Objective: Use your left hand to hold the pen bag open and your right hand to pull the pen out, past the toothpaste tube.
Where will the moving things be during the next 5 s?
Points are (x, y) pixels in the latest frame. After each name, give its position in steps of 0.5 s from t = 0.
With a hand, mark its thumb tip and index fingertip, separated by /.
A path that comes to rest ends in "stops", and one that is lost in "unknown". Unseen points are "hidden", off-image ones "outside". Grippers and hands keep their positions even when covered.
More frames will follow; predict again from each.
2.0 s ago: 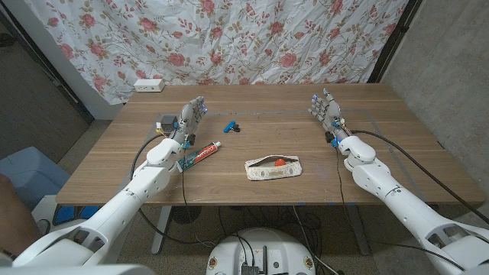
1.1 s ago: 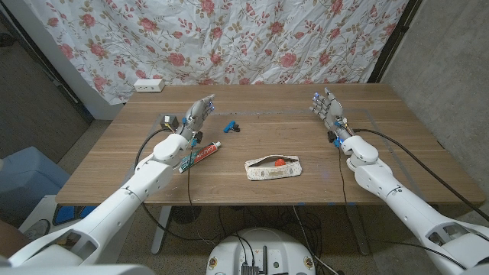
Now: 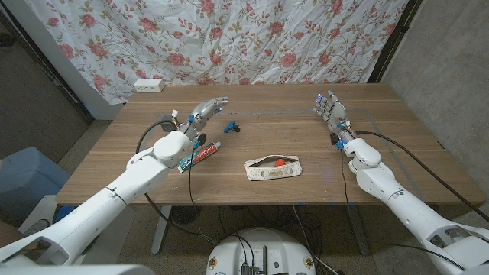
left robot hand: (228, 99)/(226, 101) (231, 105)/(231, 101) (235, 110)/(234, 104) (240, 116)/(239, 110) (246, 123)/(246, 116) (252, 130)/(253, 123) (257, 138)/(259, 131) (262, 146)/(264, 139) (266, 153)/(267, 146) (269, 159)/(268, 152) (271, 163)/(270, 156)

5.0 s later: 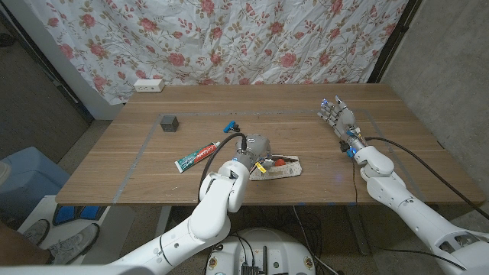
left robot hand: (271, 163)/(270, 156) (273, 166)/(270, 158) (272, 166)/(270, 159) (269, 165)/(268, 159) (266, 166)/(265, 161) (263, 168)/(262, 162) (261, 169)/(260, 164) (260, 170)/(260, 165) (259, 171)/(259, 166) stops

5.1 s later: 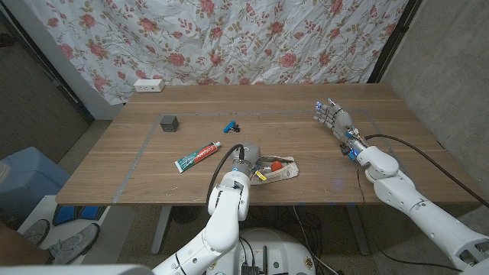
right robot hand: (329, 99)/(318, 103) (325, 102)/(315, 104) (320, 107)/(313, 107) (314, 113)/(310, 110) (309, 121)/(307, 114) (304, 127)/(304, 117) (300, 132)/(300, 119) (297, 139)/(298, 126) (295, 146)/(297, 132) (294, 151)/(295, 137) (290, 154)/(292, 140)

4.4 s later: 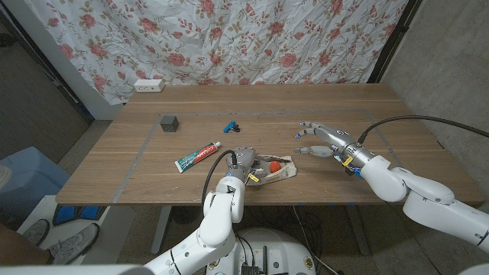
right robot hand: (294, 150)/(296, 137) (291, 153)/(293, 139) (288, 156)/(289, 142) (285, 158)/(285, 145) (283, 160)/(281, 148) (281, 163)/(279, 151) (278, 166)/(276, 155) (277, 168)/(275, 157) stops

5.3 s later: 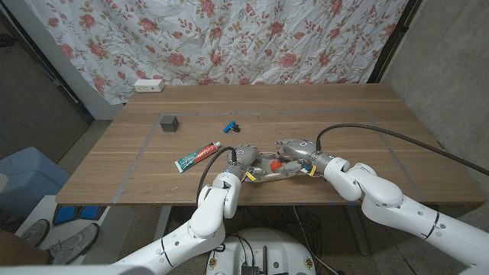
small orange pen: (276, 165) (276, 164) (276, 160) (276, 157) (276, 153) (276, 147) (277, 142) (277, 136) (279, 130) (282, 125) (285, 123)
left robot hand: (264, 173)/(258, 168) (264, 173)/(258, 168) (263, 172)/(258, 167) (262, 169)/(258, 164) (260, 166)/(257, 160) (258, 162)/(255, 155) (256, 158)/(254, 150) (253, 153)/(253, 146) (251, 148)/(252, 141) (249, 143)/(250, 136) (247, 138)/(248, 131)
right robot hand: (277, 170)/(276, 160) (278, 169)/(277, 158) (277, 166)/(277, 154) (279, 162)/(278, 151) (278, 158)/(278, 147) (278, 153)/(279, 141) (278, 147)/(279, 136) (278, 141)/(280, 130) (279, 135)/(282, 125) (281, 130)/(285, 120) (285, 128)/(288, 118)

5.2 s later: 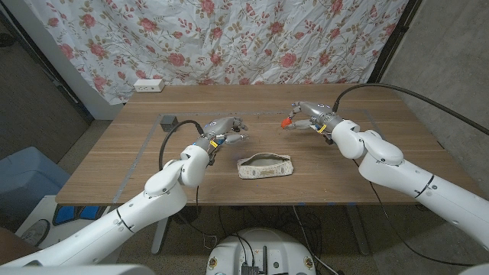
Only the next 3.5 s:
small orange pen: (286, 122) (287, 124) (285, 127) (283, 130) (281, 132) stops
left robot hand: (247, 137)/(247, 129) (244, 131)/(242, 123) (241, 126)/(238, 117) (236, 122)/(233, 113) (230, 118)/(226, 111) (222, 116)/(218, 110) (214, 114)/(210, 109) (211, 112)/(208, 107)
right robot hand: (286, 127)/(290, 117) (287, 128)/(290, 119) (286, 131)/(289, 122) (283, 134)/(286, 125) (280, 137)/(284, 128) (279, 138)/(282, 128) stops

